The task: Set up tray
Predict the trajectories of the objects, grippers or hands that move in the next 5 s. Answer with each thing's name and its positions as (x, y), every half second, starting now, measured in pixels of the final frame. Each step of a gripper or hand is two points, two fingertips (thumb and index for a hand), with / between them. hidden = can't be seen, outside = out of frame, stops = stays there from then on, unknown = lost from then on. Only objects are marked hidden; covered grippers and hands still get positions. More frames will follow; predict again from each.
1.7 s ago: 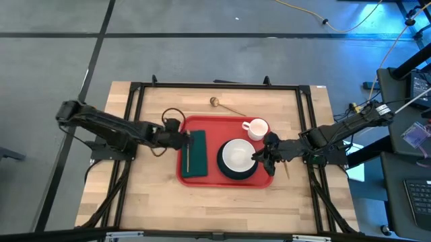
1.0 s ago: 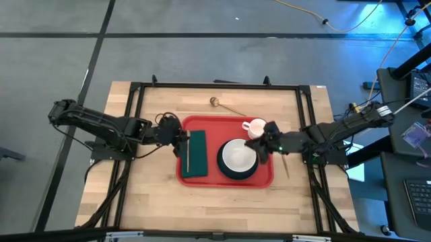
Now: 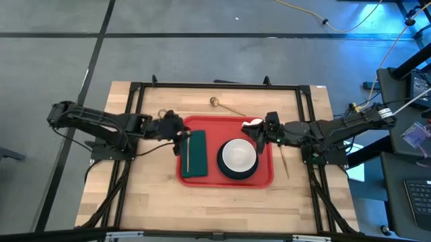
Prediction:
robot's left gripper: (191, 129)/(192, 134) (205, 107)/(206, 112) (220, 99)/(218, 105) (219, 92)/(218, 99) (218, 94)/(217, 101) (219, 93)/(218, 104) (215, 80)/(217, 91) (223, 94)/(220, 104) (226, 101)/(224, 108) stops
robot's right gripper: (241, 129)/(243, 127) (241, 129)/(243, 127) (244, 134)/(246, 132) (246, 136)/(247, 134) (246, 136)/(247, 134) (246, 136)/(248, 134) (247, 136)/(248, 135) (248, 136)/(250, 134) (248, 128)/(250, 127) stops

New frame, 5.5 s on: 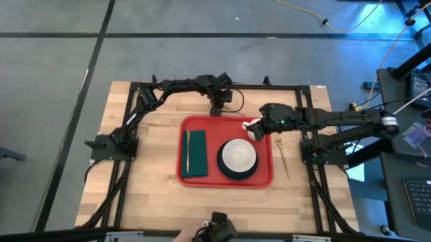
gold spoon: (228, 106) (228, 106) (228, 106) (228, 106) (228, 106) (228, 106) (225, 106) (218, 104) (202, 98) (198, 128) (196, 139)
human hand: (207, 225)/(192, 227) (207, 225)/(192, 227) (206, 225)/(191, 227) (206, 225)/(191, 227) (205, 223)/(191, 224) (202, 226)/(190, 227) (196, 229)/(183, 230) (191, 229)/(176, 229) (181, 239)/(165, 231) outside outside
robot's left gripper: (224, 104)/(223, 107) (223, 104)/(223, 107) (223, 104)/(223, 107) (223, 104)/(223, 107) (224, 103)/(222, 108) (223, 105)/(223, 107) (214, 105)/(213, 107) (209, 105)/(209, 105) (200, 101)/(200, 101) (202, 123)/(202, 123) (194, 143)/(194, 143)

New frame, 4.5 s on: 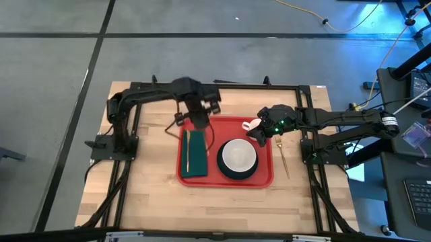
gold spoon: (198, 128) (196, 139) (194, 150) stops
robot's left gripper: (202, 123)/(202, 123) (194, 143)/(194, 143) (194, 143)/(194, 143) (196, 142)/(195, 142) (196, 142)/(195, 142) (193, 143)/(193, 143) (195, 141)/(194, 141) stops

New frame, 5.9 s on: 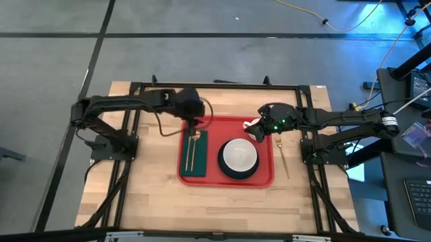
gold fork: (283, 156) (283, 156) (283, 156) (283, 156) (283, 156) (284, 156) (284, 155) (273, 150) (244, 142) (217, 143) (209, 144)
robot's left gripper: (204, 117)/(203, 122) (213, 112)/(213, 116) (200, 105)/(201, 109) (199, 107)/(200, 110) (199, 106)/(200, 110) (199, 106)/(200, 109) (198, 104)/(199, 107) (197, 104)/(198, 107) (199, 111)/(200, 115) (195, 120)/(196, 123) (196, 119)/(199, 124)
robot's right gripper: (244, 130)/(246, 129) (256, 133)/(257, 132) (282, 137)/(285, 136) (280, 144)/(286, 143) (279, 149)/(286, 148) (282, 151)/(287, 150) (285, 150)/(286, 150) (277, 148)/(277, 148) (234, 135)/(235, 135) (216, 136)/(216, 136) (209, 139)/(209, 139)

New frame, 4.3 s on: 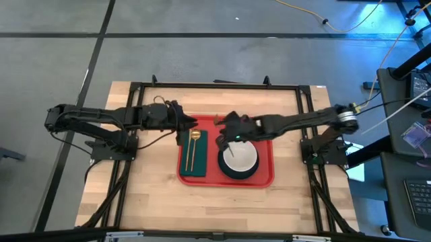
gold fork: (224, 136) (210, 144) (208, 144) (208, 144) (209, 143) (206, 145) (201, 150) stops
robot's left gripper: (198, 120)/(199, 123) (195, 120)/(198, 125) (196, 118)/(200, 124) (198, 119)/(200, 123) (199, 120)/(199, 120) (200, 123)/(200, 123) (199, 123)/(199, 123) (204, 129)/(204, 129) stops
robot's right gripper: (221, 132)/(221, 132) (209, 139)/(209, 139) (209, 138)/(209, 138) (205, 138)/(206, 138) (206, 138)/(206, 138) (219, 142)/(224, 135) (243, 136)/(250, 128) (248, 138)/(255, 130) (253, 140)/(260, 132) stops

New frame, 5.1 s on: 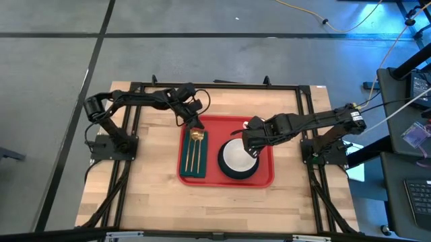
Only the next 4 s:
robot's left gripper: (204, 128)/(204, 128) (204, 126)/(204, 126) (205, 128)/(205, 128) (206, 130)/(206, 130) (205, 132)/(205, 132) (207, 132)/(207, 132) (207, 131)/(206, 134) (205, 119)/(205, 123) (187, 143)/(187, 143)

